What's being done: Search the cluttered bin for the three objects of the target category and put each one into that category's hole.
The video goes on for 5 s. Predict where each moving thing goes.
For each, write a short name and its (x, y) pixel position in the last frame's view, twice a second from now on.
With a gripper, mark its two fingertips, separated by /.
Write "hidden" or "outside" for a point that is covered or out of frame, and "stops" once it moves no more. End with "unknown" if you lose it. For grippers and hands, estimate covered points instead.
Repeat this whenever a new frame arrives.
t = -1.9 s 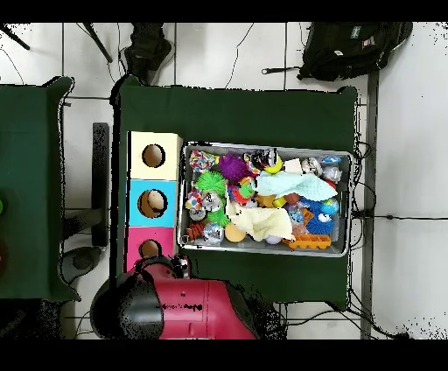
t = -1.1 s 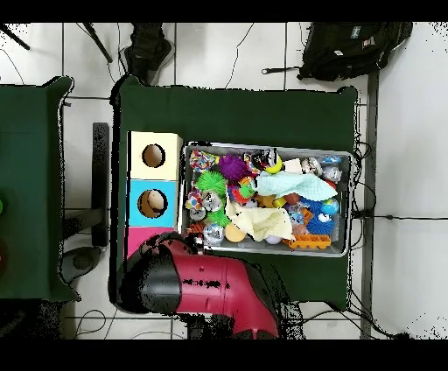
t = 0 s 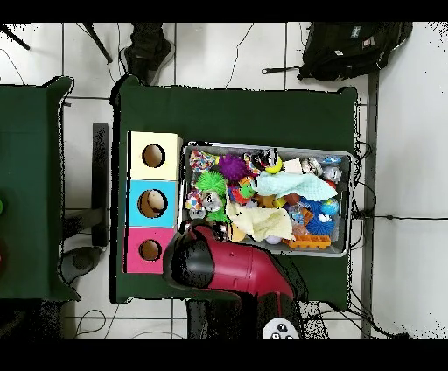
gripper: (203, 221)/(219, 221) (202, 228)/(217, 228) (201, 239)/(216, 239) (197, 246)/(211, 246) (196, 252)/(210, 252) (196, 258)/(210, 258) (197, 264)/(210, 264) (198, 270)/(210, 269) (197, 272)/(210, 272) (196, 274)/(209, 273) (194, 278)/(207, 277)

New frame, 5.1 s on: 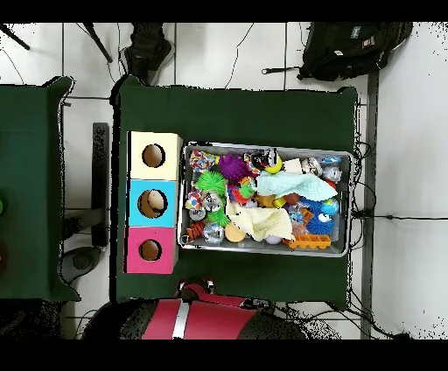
gripper: (194, 279)/(207, 278) (194, 279)/(207, 278) (196, 277)/(208, 276) (200, 271)/(213, 270) (202, 260)/(215, 259) (203, 259)/(216, 258) (205, 259)/(217, 259) (205, 258)/(218, 258) (206, 255)/(219, 255) (206, 247)/(219, 247) (202, 247)/(215, 247)

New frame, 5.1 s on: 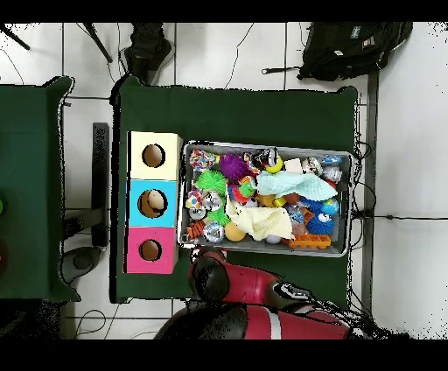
gripper: (202, 247)/(215, 247) (201, 247)/(214, 247) (197, 250)/(210, 250) (195, 249)/(210, 249) (198, 244)/(213, 244) (211, 231)/(226, 232) (216, 221)/(230, 223) (215, 220)/(229, 221) (218, 217)/(232, 218) (216, 217)/(230, 219) (211, 219)/(225, 220)

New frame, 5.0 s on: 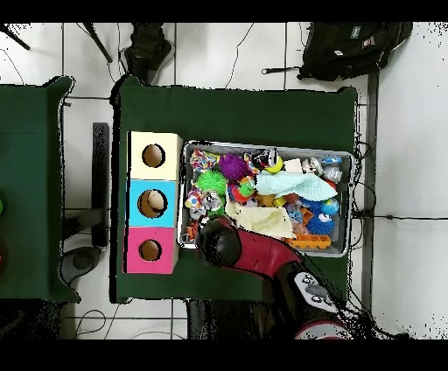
gripper: (211, 219)/(224, 220) (207, 219)/(220, 220) (206, 219)/(219, 220) (205, 220)/(219, 220) (206, 219)/(219, 220) (204, 224)/(218, 224) (201, 225)/(214, 224) (199, 225)/(213, 225) (201, 226)/(215, 225) (201, 228)/(215, 227) (205, 240)/(219, 240)

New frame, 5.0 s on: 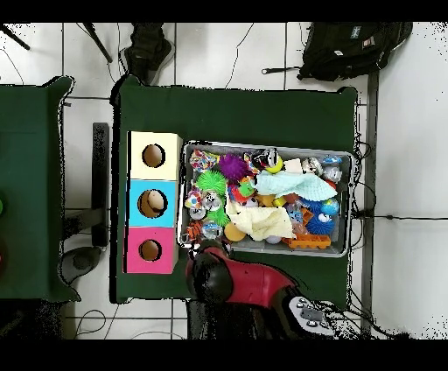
gripper: (205, 240)/(218, 239) (210, 241)/(224, 241) (210, 241)/(224, 241) (209, 242)/(223, 242) (208, 243)/(222, 243) (206, 242)/(220, 242) (201, 244)/(214, 243) (197, 242)/(210, 241) (197, 239)/(210, 239) (196, 239)/(209, 239) (193, 238)/(206, 238)

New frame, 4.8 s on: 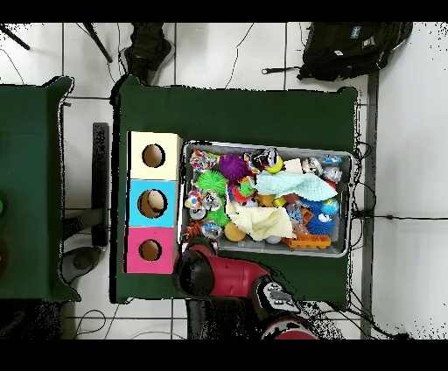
gripper: (195, 239)/(208, 238) (192, 238)/(205, 238) (196, 236)/(209, 236) (200, 236)/(213, 237) (203, 236)/(216, 238) (203, 237)/(216, 238) (202, 237)/(215, 238) (203, 237)/(216, 239) (214, 237)/(214, 237) (215, 237)/(215, 237) (210, 233)/(210, 233)

